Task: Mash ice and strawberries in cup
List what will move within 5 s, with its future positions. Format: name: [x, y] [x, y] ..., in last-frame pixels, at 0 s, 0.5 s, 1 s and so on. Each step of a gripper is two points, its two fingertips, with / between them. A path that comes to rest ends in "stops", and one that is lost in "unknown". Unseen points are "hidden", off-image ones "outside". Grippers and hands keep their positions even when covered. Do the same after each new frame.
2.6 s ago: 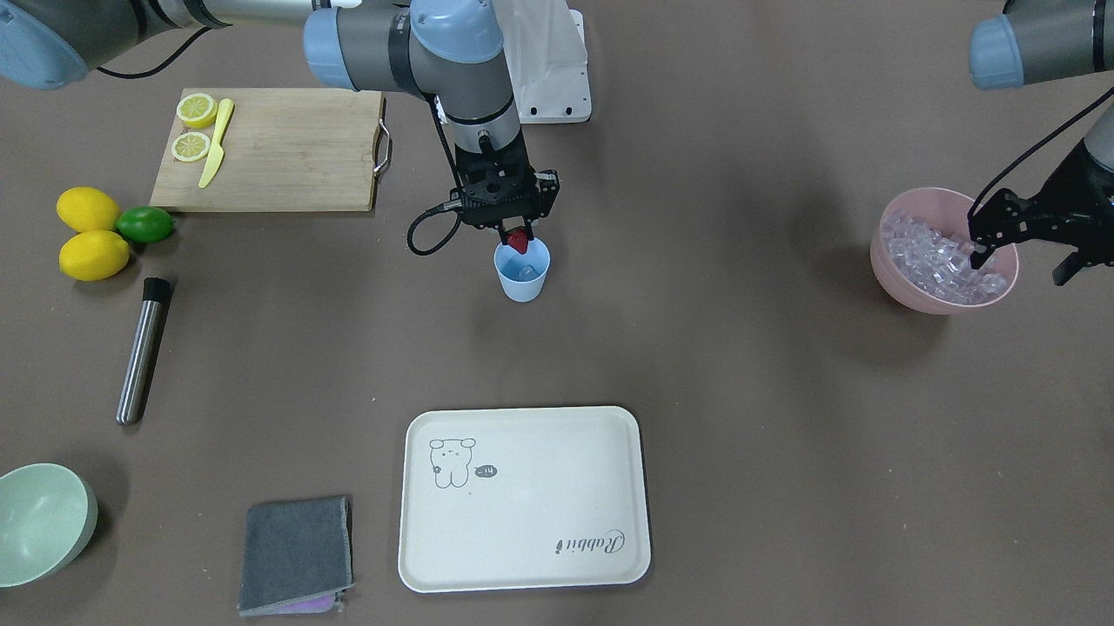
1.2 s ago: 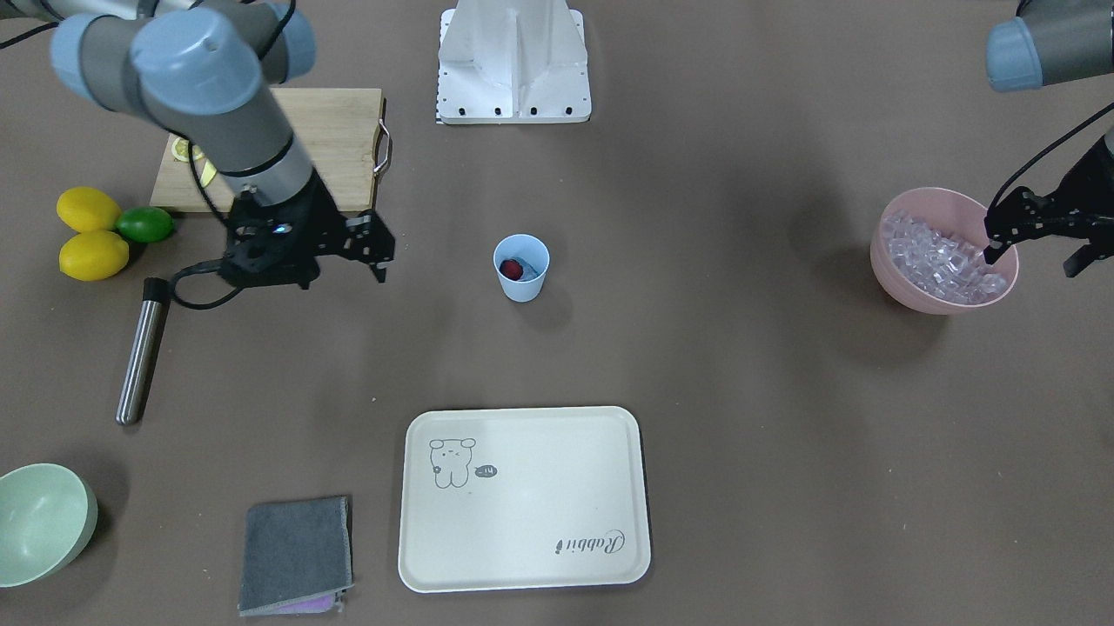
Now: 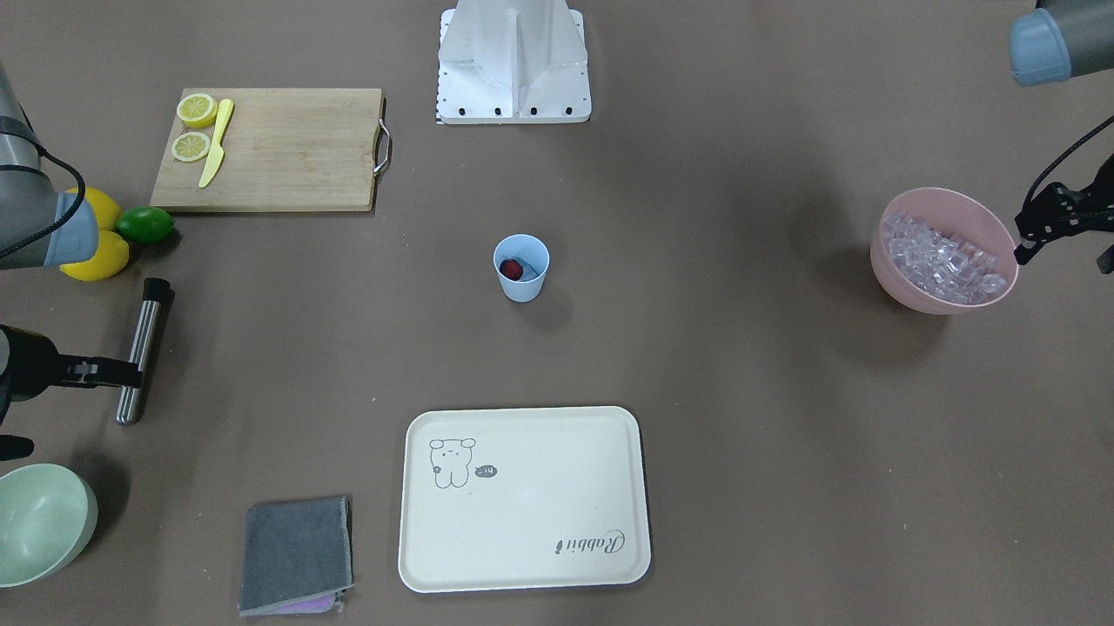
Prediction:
steel muddler with black tip: [143, 351] [143, 351] [195, 347] [252, 341] [310, 336] [400, 281] [493, 220] [520, 213] [525, 222] [537, 225] [549, 228]
robot's left gripper: [1099, 268]/[1021, 260] [1101, 267]/[1022, 258] [1103, 266]/[1024, 257] [1103, 267]/[1024, 258] outside/[1036, 250] outside/[1083, 238] outside/[1090, 232] outside/[1090, 230] stops
robot's right gripper: [136, 381]/[72, 380] [166, 381]/[110, 382] [165, 381]/[138, 382] [177, 394]/[156, 398] [313, 340]/[291, 349] [449, 268]/[428, 280] [527, 219]/[509, 233] [541, 208]/[521, 223] [534, 245]/[515, 259] [537, 258]/[518, 271] [563, 243]/[545, 257]

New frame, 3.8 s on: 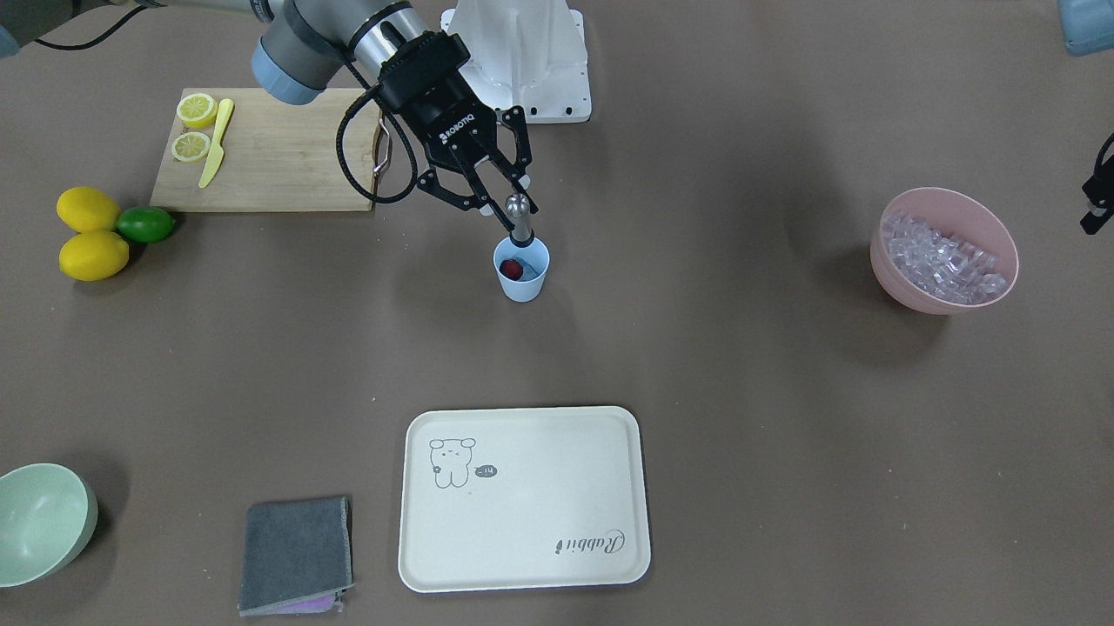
steel muddler with black tip: [520, 221] [533, 224] [545, 227] [551, 232] [542, 240] [532, 248] [507, 260] [437, 285] [368, 309] [299, 328] [231, 343]
robot's left gripper: outside/[1089, 229] outside/[1089, 228] outside/[1092, 225] outside/[1093, 222] outside/[1093, 221] outside/[1093, 221] outside/[1093, 220] outside/[1091, 218] outside/[1087, 217] outside outside
robot's right gripper: [536, 231]/[516, 245] [535, 257]/[517, 270] [549, 253]/[531, 266] [572, 225]/[553, 240] [550, 231]/[531, 245] [544, 254]/[525, 266] [541, 261]/[523, 274] [543, 231]/[523, 246] [442, 292]/[419, 304] [256, 349]/[232, 356] [184, 390]/[163, 392]

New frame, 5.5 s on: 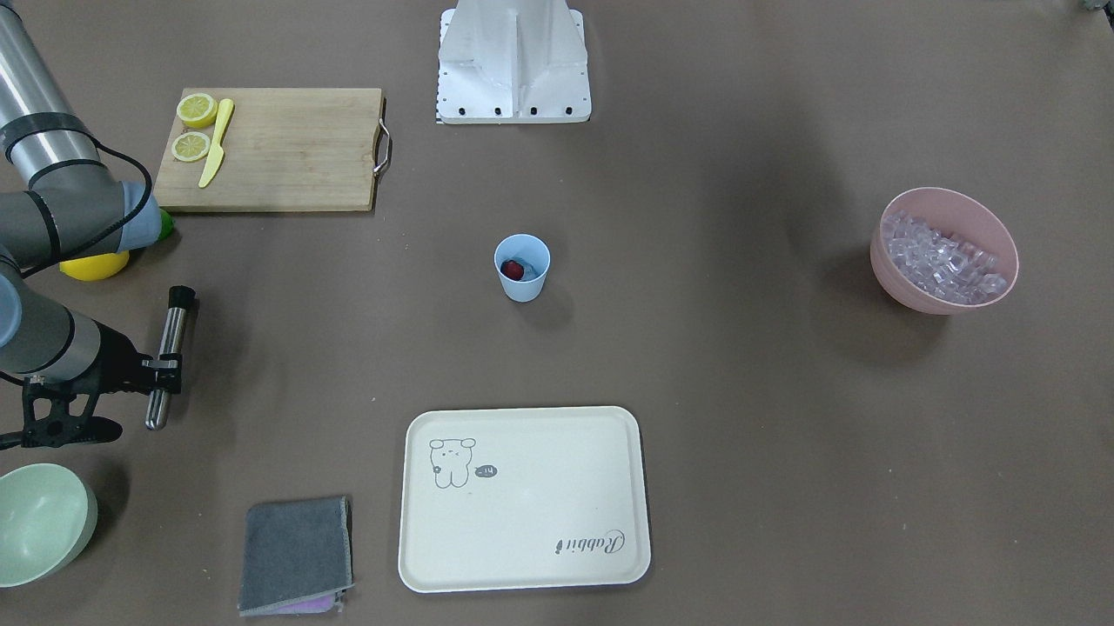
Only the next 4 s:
robot's right gripper: [176, 386]/[155, 388] [162, 381]/[141, 384] [134, 385]/[71, 391] [14, 383]/outside outside outside outside outside outside

